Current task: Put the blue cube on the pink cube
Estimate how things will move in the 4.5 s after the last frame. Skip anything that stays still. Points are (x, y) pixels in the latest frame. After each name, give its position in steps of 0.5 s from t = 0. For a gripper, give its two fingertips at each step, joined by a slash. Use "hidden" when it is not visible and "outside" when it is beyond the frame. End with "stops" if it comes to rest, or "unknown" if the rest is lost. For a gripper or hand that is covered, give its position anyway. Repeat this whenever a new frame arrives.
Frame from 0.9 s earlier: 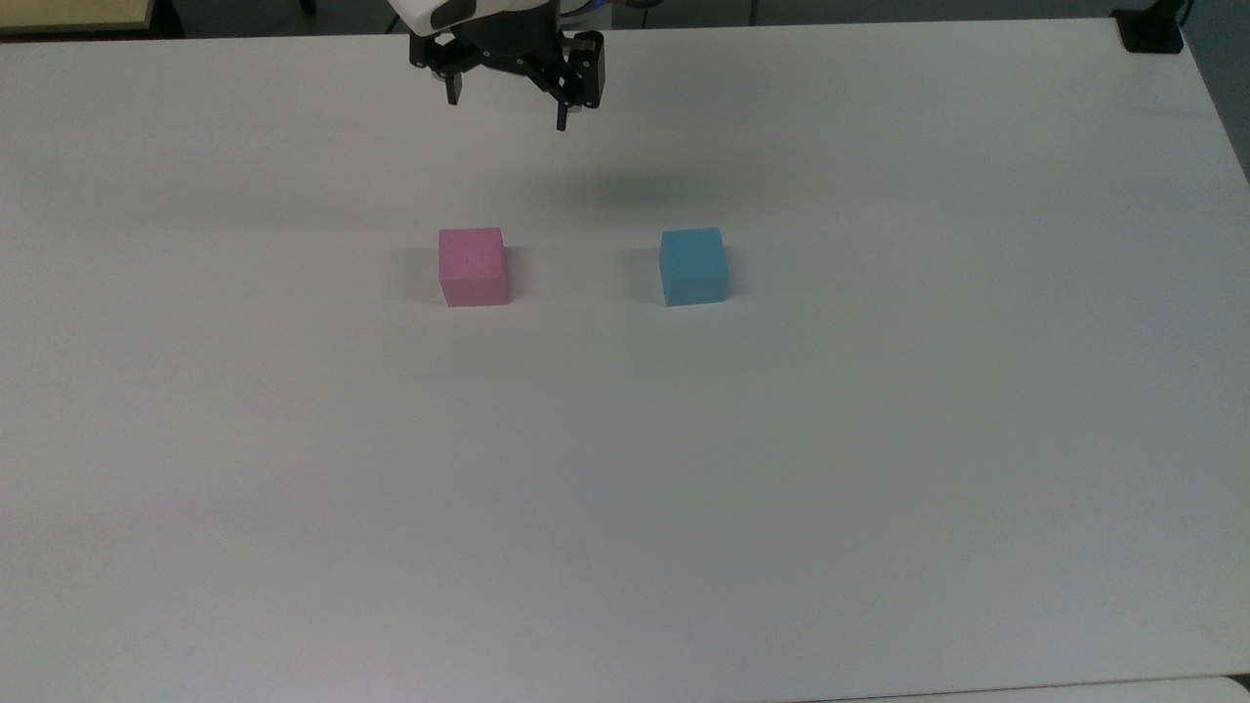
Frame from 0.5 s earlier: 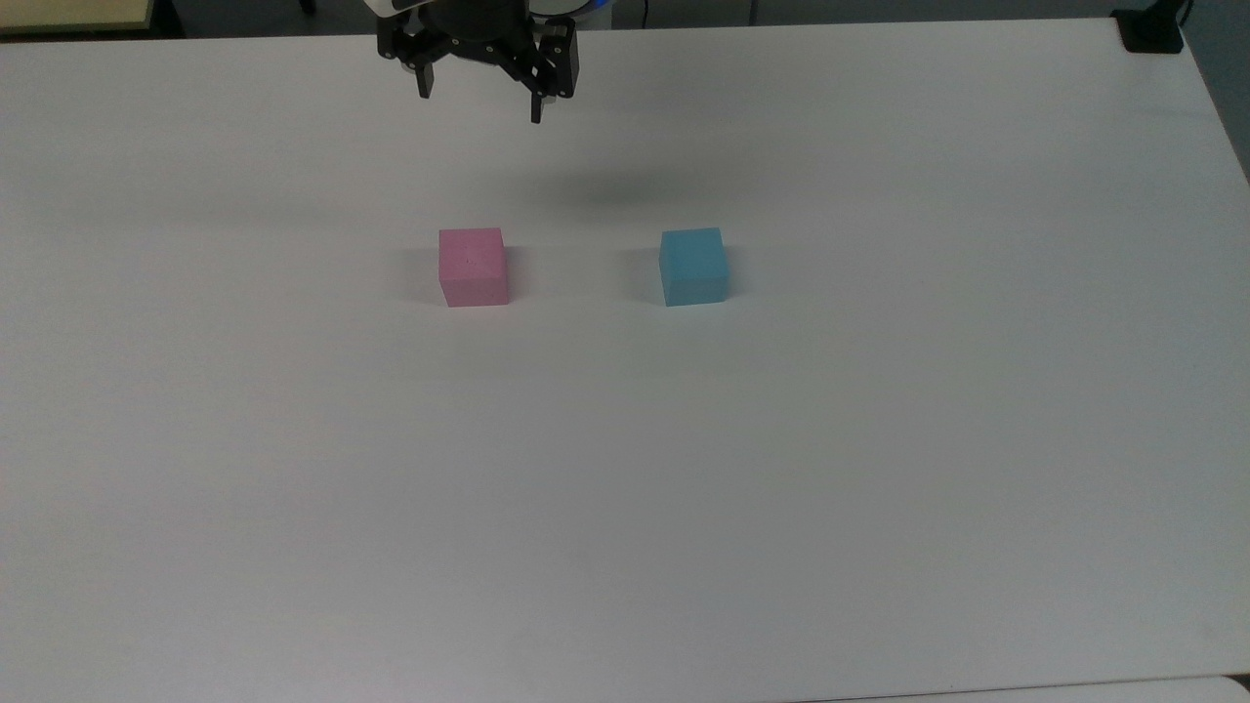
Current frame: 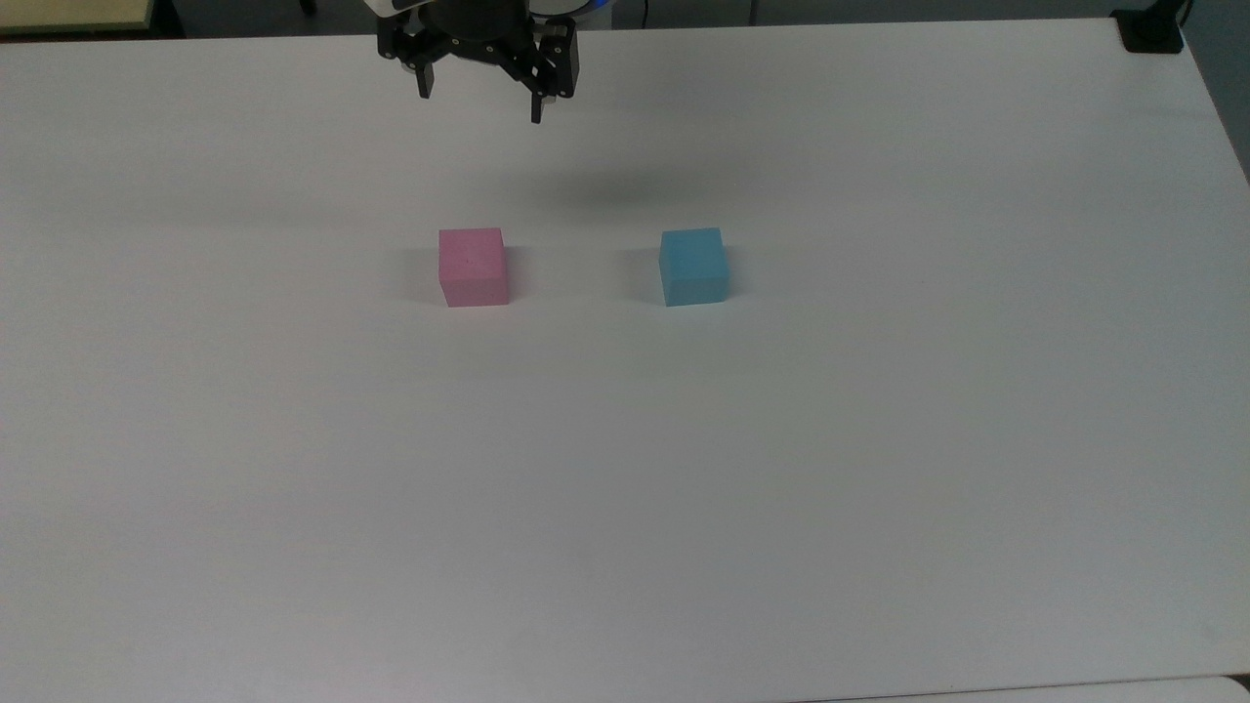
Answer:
blue cube: (693, 266) (693, 266) (693, 266) (693, 266) (692, 262) (542, 220) (456, 233) (463, 238) stops
black two-finger gripper: (424, 98)/(535, 123) (492, 126)/(601, 138) (618, 218)/(714, 215) (651, 266)/(735, 262) (659, 261)/(726, 257) (507, 212)/(576, 216) (420, 229)/(489, 233) (427, 236)/(496, 238) (418, 216)/(506, 219) (406, 191)/(512, 197)

